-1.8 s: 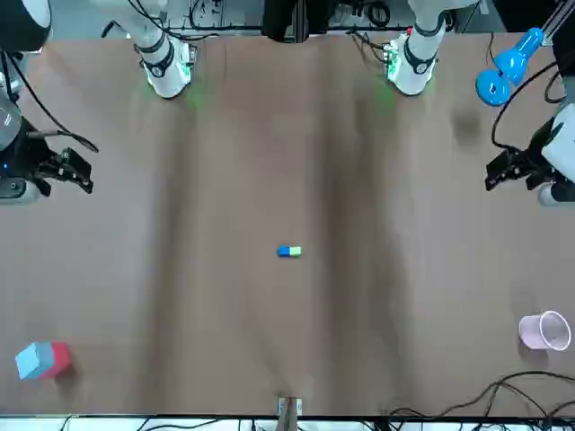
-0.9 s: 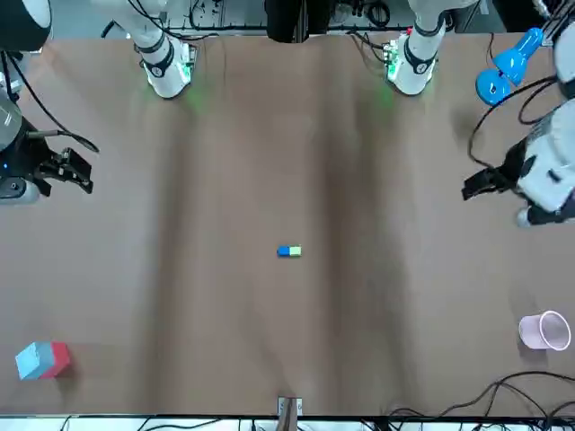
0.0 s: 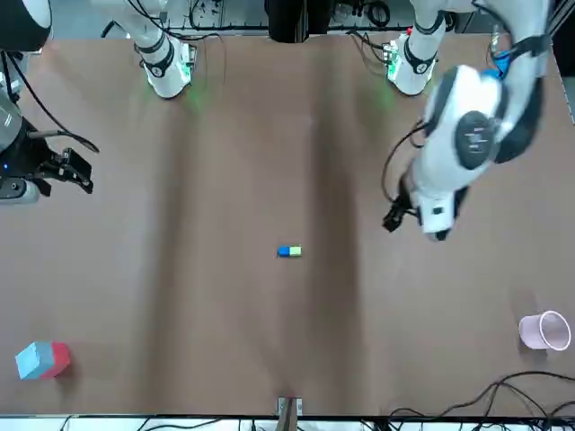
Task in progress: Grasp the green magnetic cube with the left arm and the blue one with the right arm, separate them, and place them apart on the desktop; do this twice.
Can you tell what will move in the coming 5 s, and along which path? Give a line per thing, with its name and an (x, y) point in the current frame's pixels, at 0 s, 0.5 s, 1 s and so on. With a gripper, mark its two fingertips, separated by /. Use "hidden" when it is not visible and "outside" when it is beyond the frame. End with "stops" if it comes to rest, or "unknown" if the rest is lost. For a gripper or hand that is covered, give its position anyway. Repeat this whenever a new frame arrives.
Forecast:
left gripper: (91, 192)/(92, 182) (118, 199)/(121, 188) (176, 238)/(181, 226) (230, 248)/(236, 239) (256, 257)/(261, 247) (268, 258)/(271, 246) (280, 260)/(282, 245) (284, 259)/(285, 246) stops
right gripper: (391, 232)/(384, 223) (352, 236)/(346, 226) (319, 244)/(315, 231) (312, 263)/(309, 247) (305, 262)/(305, 245) (304, 261)/(303, 245) (302, 261)/(301, 244) (301, 259)/(301, 245) (300, 257)/(300, 246) (300, 257)/(300, 248) (307, 263)/(307, 254)

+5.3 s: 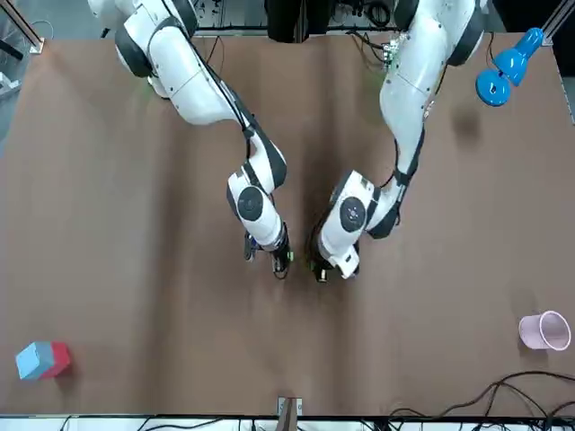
light green magnetic cube: (313, 264) (344, 290) (333, 303) stops
right gripper: (314, 268)/(314, 260) (346, 295)/(347, 286) (336, 309)/(338, 298) (318, 288)/(318, 273) (305, 271)/(304, 255) (302, 268)/(301, 252) (300, 265)/(299, 250) (297, 266)/(297, 250) (295, 266)/(295, 251) (293, 267)/(293, 252) (291, 265)/(291, 254)

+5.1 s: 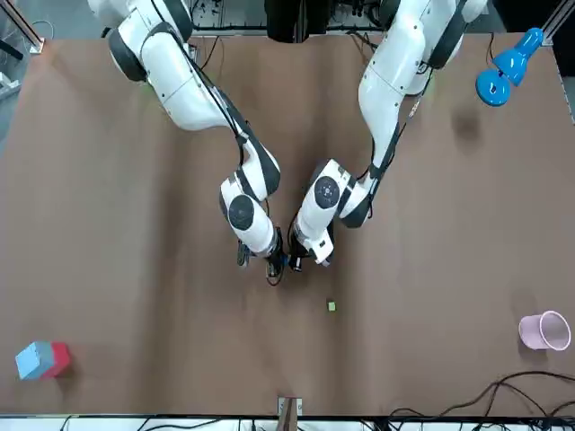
light green magnetic cube: (290, 260) (298, 258) hidden hidden hidden hidden hidden hidden (338, 92) stops
left gripper: (279, 265)/(279, 256) (279, 265)/(279, 256) (278, 268)/(279, 254) (261, 274)/(263, 256) (243, 276)/(245, 258) (238, 275)/(239, 256) stops
right gripper: (291, 264)/(291, 255) (299, 262)/(299, 253) (323, 231)/(323, 222) (326, 162)/(326, 153) (332, 121)/(331, 113) (336, 101)/(335, 93) (334, 118)/(331, 106) (326, 183)/(324, 168) (314, 249)/(312, 233) (297, 271)/(296, 255) (288, 270)/(287, 253)

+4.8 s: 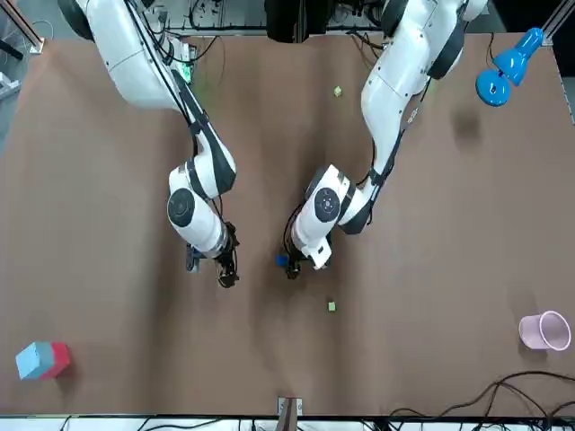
blue magnetic cube: (279, 260) (278, 260) (278, 260) (278, 260) (277, 260) (276, 259) (275, 258) (271, 254) (265, 246) (258, 237) hidden
blue magnetic cube: (285, 260) (284, 260) (283, 260) (283, 260) (283, 260) (282, 259) (281, 258) (281, 258) (282, 258) (283, 259) (273, 246)
left gripper: (234, 275)/(235, 256) (234, 274)/(236, 256) (240, 272)/(242, 253) (252, 265)/(254, 248) (262, 261)/(264, 245) (266, 262)/(267, 248) (269, 263)/(270, 251) (269, 259)/(270, 249) (262, 251)/(264, 241) (255, 242)/(258, 233) (250, 207)/(255, 201)
right gripper: (288, 270)/(287, 253) (287, 268)/(287, 254) (286, 264)/(286, 255) (286, 265)/(286, 256) (286, 265)/(286, 256) (285, 264)/(285, 255) (284, 263)/(284, 254) (283, 262)/(283, 253) (284, 263)/(284, 254) (286, 263)/(286, 254) (275, 251)/(275, 242)

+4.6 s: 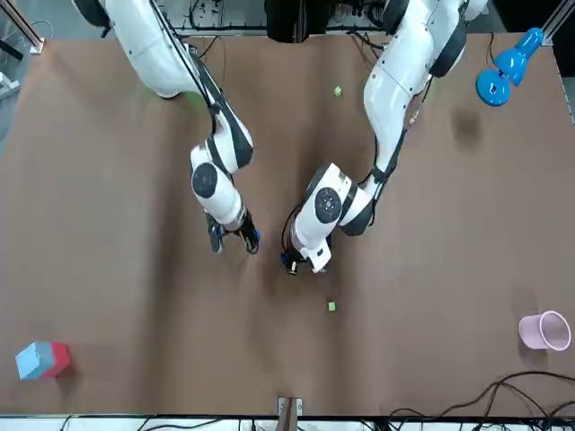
blue magnetic cube: (283, 259) (270, 243) (258, 228) (256, 223) (256, 223) (256, 223) (256, 223) (256, 223) (256, 223) (256, 223) (253, 252)
left gripper: (253, 240)/(257, 232) (249, 199)/(255, 193) (245, 159)/(253, 155) (242, 142)/(250, 139) (239, 138)/(253, 135) (240, 162)/(257, 159) (243, 192)/(261, 189) (246, 204)/(261, 201) (248, 215)/(261, 212) (250, 226)/(261, 223) (247, 255)/(258, 251)
right gripper: (286, 263)/(286, 254) (273, 248)/(273, 239) (260, 233)/(260, 224) (259, 231)/(258, 217) (277, 252)/(275, 239) (349, 235)/(345, 223) (433, 206)/(427, 196) (444, 194)/(439, 184) (456, 183)/(452, 173) (467, 171)/(464, 162) (467, 174)/(465, 165)

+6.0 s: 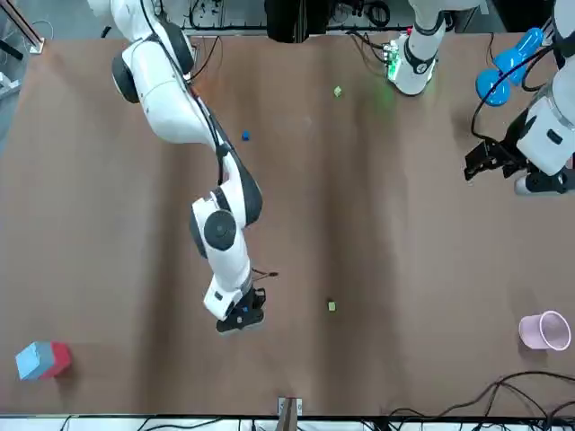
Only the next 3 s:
blue magnetic cube: (246, 311) hidden (241, 327) stops
left gripper: (243, 313)/(251, 308) (235, 324)/(245, 319) (222, 315)/(236, 309) (168, 269)/(177, 259) (116, 206)/(119, 195) (102, 184)/(104, 174) (103, 190)/(105, 180)

